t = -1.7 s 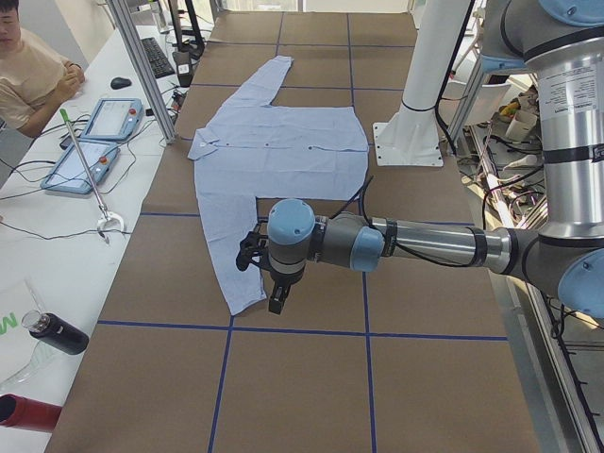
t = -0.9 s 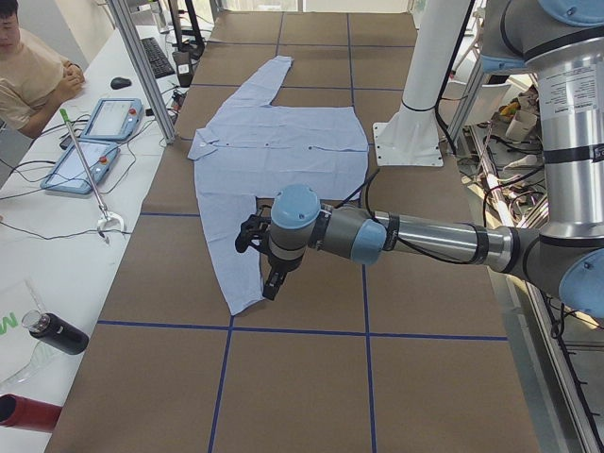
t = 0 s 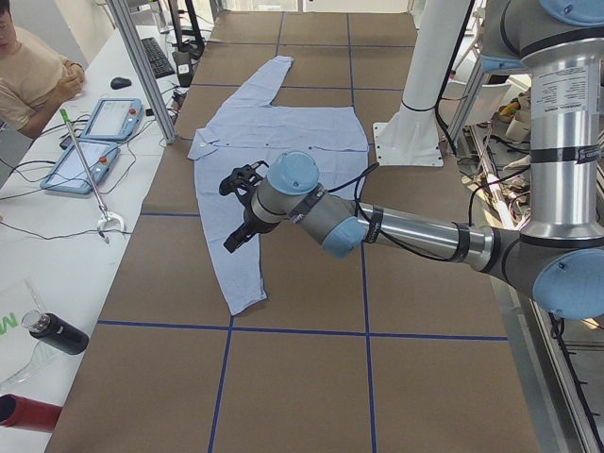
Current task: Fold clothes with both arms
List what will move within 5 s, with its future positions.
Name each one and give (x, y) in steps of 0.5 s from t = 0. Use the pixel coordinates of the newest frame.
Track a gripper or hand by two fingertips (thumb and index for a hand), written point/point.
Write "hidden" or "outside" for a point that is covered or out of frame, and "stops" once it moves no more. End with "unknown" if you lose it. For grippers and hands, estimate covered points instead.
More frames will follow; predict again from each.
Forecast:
robot's right gripper: (310, 2)/outside (306, 14)/(306, 9) (298, 30)/(299, 24) (292, 48)/(295, 41) (289, 54)/(292, 49) (291, 58)/(293, 53) (291, 60)/(293, 55) (291, 62)/(292, 57) (291, 61)/(291, 59) (289, 57)/(289, 57) (272, 57)/(272, 57)

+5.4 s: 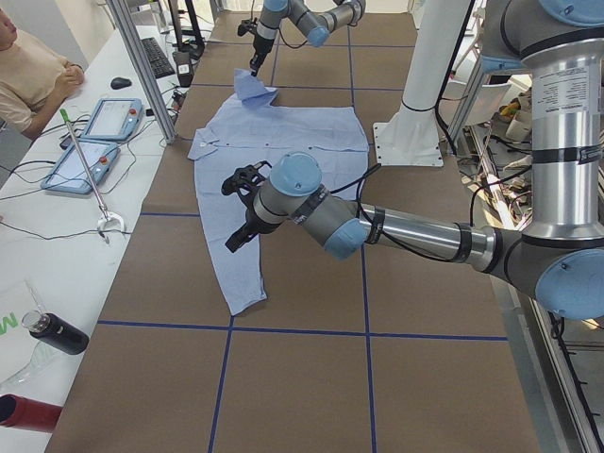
robot's left gripper: (234, 247)/(260, 227) (236, 249)/(262, 229) (237, 254)/(262, 233) (236, 253)/(262, 232) (231, 253)/(258, 234) (235, 270)/(257, 248) (247, 284)/(262, 260) (253, 297)/(266, 275) (253, 302)/(262, 283) (255, 303)/(262, 288) (257, 290)/(257, 290)
robot's right gripper: (254, 77)/(254, 77) (234, 118)/(234, 118) (236, 141)/(237, 139) (233, 144)/(242, 131) (234, 116)/(243, 102) (246, 77)/(250, 65) (267, 36)/(266, 25) (281, 11)/(278, 2) stops

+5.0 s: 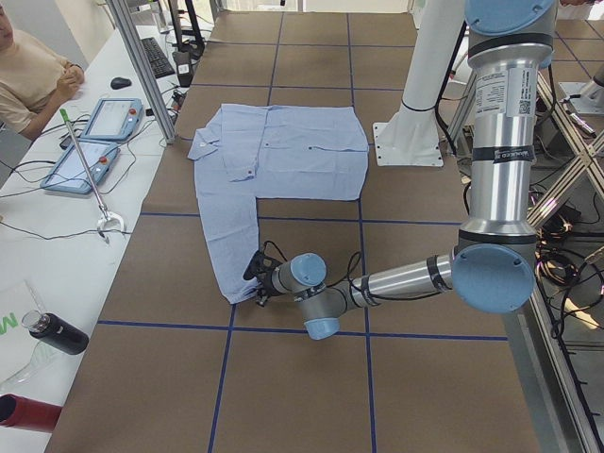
light blue shirt: (267, 174) (269, 170) (271, 164) (274, 158) (276, 155) stops
robot's left gripper: (257, 290)/(257, 290) (251, 258)/(251, 257) (234, 206)/(234, 205) (241, 148)/(241, 148) (260, 108)/(260, 108) (270, 103)/(270, 103) (282, 112)/(284, 99) (284, 115)/(292, 99) (294, 120)/(306, 105) (302, 146)/(313, 129) (322, 179)/(328, 160)
robot's right gripper: (282, 7)/outside (282, 7)/outside (282, 7)/outside (282, 8)/outside (282, 8)/outside (282, 8)/outside (282, 8)/outside (283, 6)/outside (294, 22)/(297, 15) (314, 54)/(318, 46) (332, 73)/(336, 65)

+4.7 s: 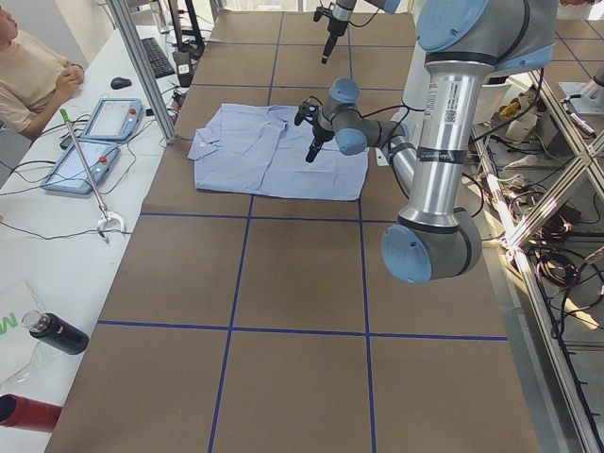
robot's left gripper: (308, 161)/(317, 143) (335, 188)/(338, 168) (346, 200)/(348, 181) (349, 201)/(350, 186) (352, 199)/(353, 189) (354, 201)/(354, 191) (354, 197)/(354, 194) (354, 194)/(354, 194) (353, 191)/(353, 191) stops
robot's right gripper: (323, 65)/(327, 56) (335, 76)/(339, 67) (336, 76)/(340, 68) (336, 77)/(340, 68) (337, 77)/(340, 69) (337, 78)/(341, 69) (338, 78)/(342, 70) (341, 80)/(345, 72) (343, 87)/(346, 79) (344, 97)/(347, 91) (345, 104)/(347, 100)

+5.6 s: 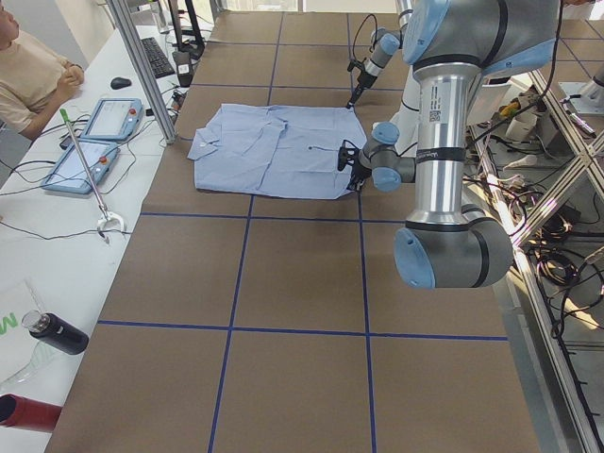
light blue shirt: (279, 152) (279, 152) (279, 150) (278, 143) (292, 139) (291, 141) (284, 146) (279, 147) (275, 148) (271, 148) (270, 149)
robot's left gripper: (349, 189)/(349, 188) (348, 189)/(348, 188) (348, 188)/(348, 188) (353, 167)/(353, 167) (376, 126)/(376, 126) (356, 128)/(356, 128) (308, 131)/(308, 131) (273, 136)/(274, 136) (247, 164)/(247, 164) (235, 181)/(235, 181) (233, 182)/(233, 181)
robot's right gripper: (347, 109)/(348, 106) (350, 112)/(351, 109) (350, 110)/(350, 110) (349, 96)/(349, 96) (360, 66)/(360, 66) (344, 57)/(344, 57) (309, 66)/(309, 66) (278, 66)/(278, 66) (251, 90)/(251, 90) (243, 97)/(244, 97) (242, 96)/(242, 96)

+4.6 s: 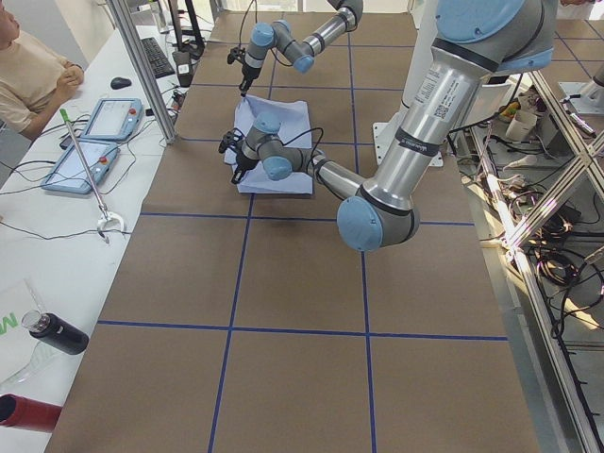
light blue shirt: (271, 148) (270, 149) (270, 149) (270, 149) (270, 149) (270, 149) (269, 149) (268, 149) (265, 149) (255, 149) (245, 148)
human hand on the left: (70, 75)/(77, 79) (70, 74)/(77, 79) (70, 73)/(77, 79) (69, 73)/(76, 79) (68, 73)/(76, 78) (69, 73)/(76, 78) (68, 72)/(75, 77) (67, 71)/(74, 76) (61, 66)/(68, 70) (43, 51)/(47, 49) (25, 37)/(25, 29)
robot's left gripper: (234, 182)/(234, 182) (232, 182)/(233, 180) (232, 180)/(243, 168) (265, 188)/(277, 170) (293, 192)/(300, 174) (297, 195)/(302, 180) (302, 195)/(306, 182) (306, 189)/(306, 188) (291, 190)/(291, 189) (246, 188)/(246, 188) (204, 182)/(204, 181)
robot's right gripper: (243, 97)/(243, 97) (242, 96)/(242, 95) (242, 88)/(246, 81) (249, 80)/(254, 71) stops

